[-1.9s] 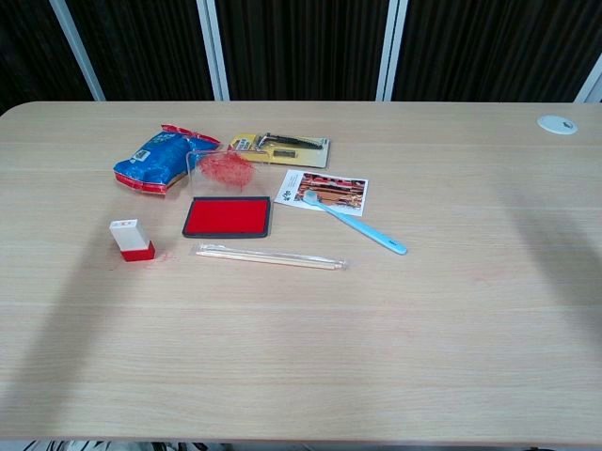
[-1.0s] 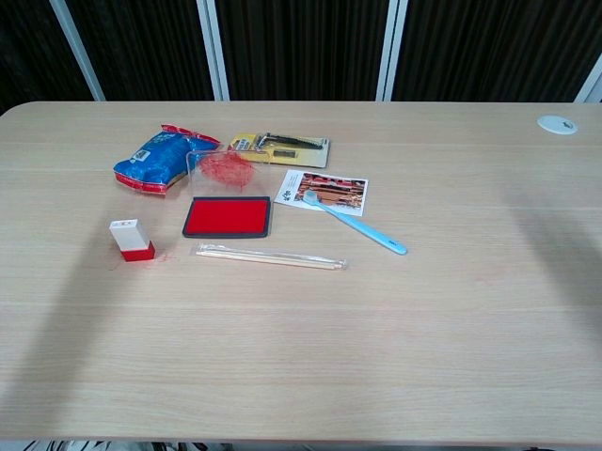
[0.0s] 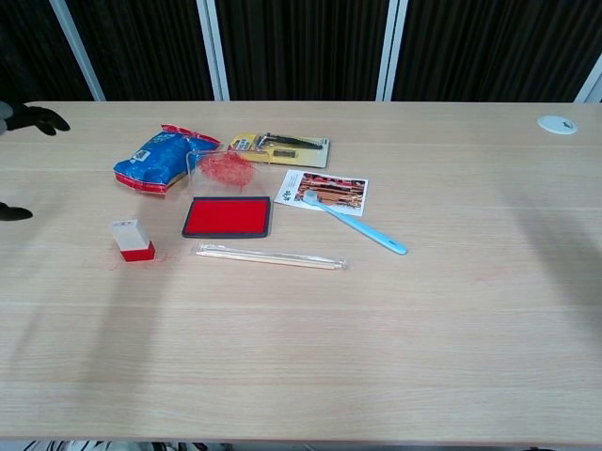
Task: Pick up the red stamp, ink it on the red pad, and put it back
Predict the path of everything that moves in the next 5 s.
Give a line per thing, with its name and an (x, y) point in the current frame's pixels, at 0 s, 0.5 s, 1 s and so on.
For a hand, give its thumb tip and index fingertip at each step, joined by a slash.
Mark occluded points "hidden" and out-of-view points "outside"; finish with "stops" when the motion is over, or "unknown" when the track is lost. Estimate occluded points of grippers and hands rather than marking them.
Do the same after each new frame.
red and white stamp: (133, 241) (133, 241) (133, 241) (133, 241) (133, 241) (133, 242) (141, 230) (170, 199) (191, 191) (203, 197) (209, 202)
five-fingered robot hand: (31, 214)/(55, 133) (84, 231)/(97, 176) (119, 243)/(124, 210) (127, 247)/(125, 223) (130, 249)/(127, 226) (131, 247)/(127, 228) (139, 234)/(135, 216) (168, 204)/(166, 186) (190, 195)/(187, 178) (204, 202)/(200, 184) (210, 207)/(206, 189)

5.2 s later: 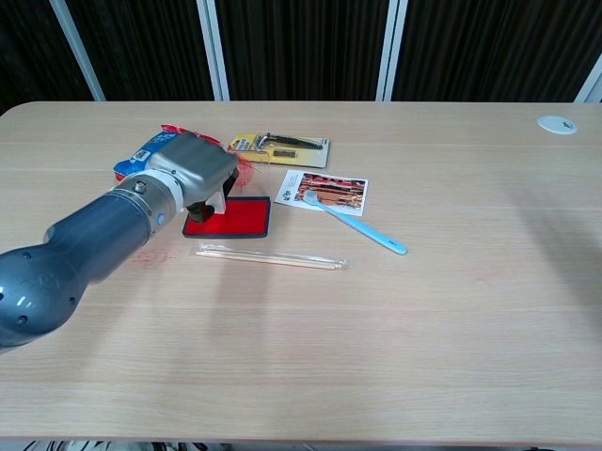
red and white stamp: (211, 204) (212, 204) (208, 204) (207, 206) (207, 206) (205, 208) (200, 203) (174, 187) (129, 216) (130, 230) (136, 238)
five-fingered robot hand: (213, 209)/(208, 191) (213, 210)/(209, 192) (209, 209)/(205, 191) (208, 212)/(204, 193) (208, 211)/(204, 193) (207, 213)/(202, 195) (201, 207)/(197, 189) (173, 192)/(169, 173) (128, 220)/(124, 202) (129, 233)/(125, 216) (136, 242)/(131, 225)

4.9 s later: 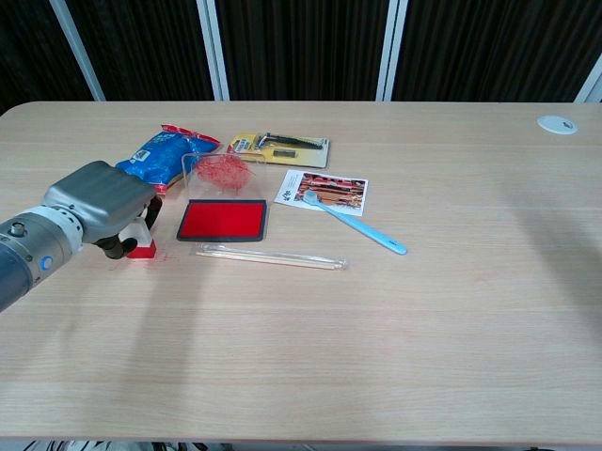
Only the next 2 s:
five-fingered robot hand: (135, 241)/(131, 225) (136, 242)/(132, 225) (135, 243)/(132, 225) (132, 249)/(137, 220) (119, 249)/(138, 187)

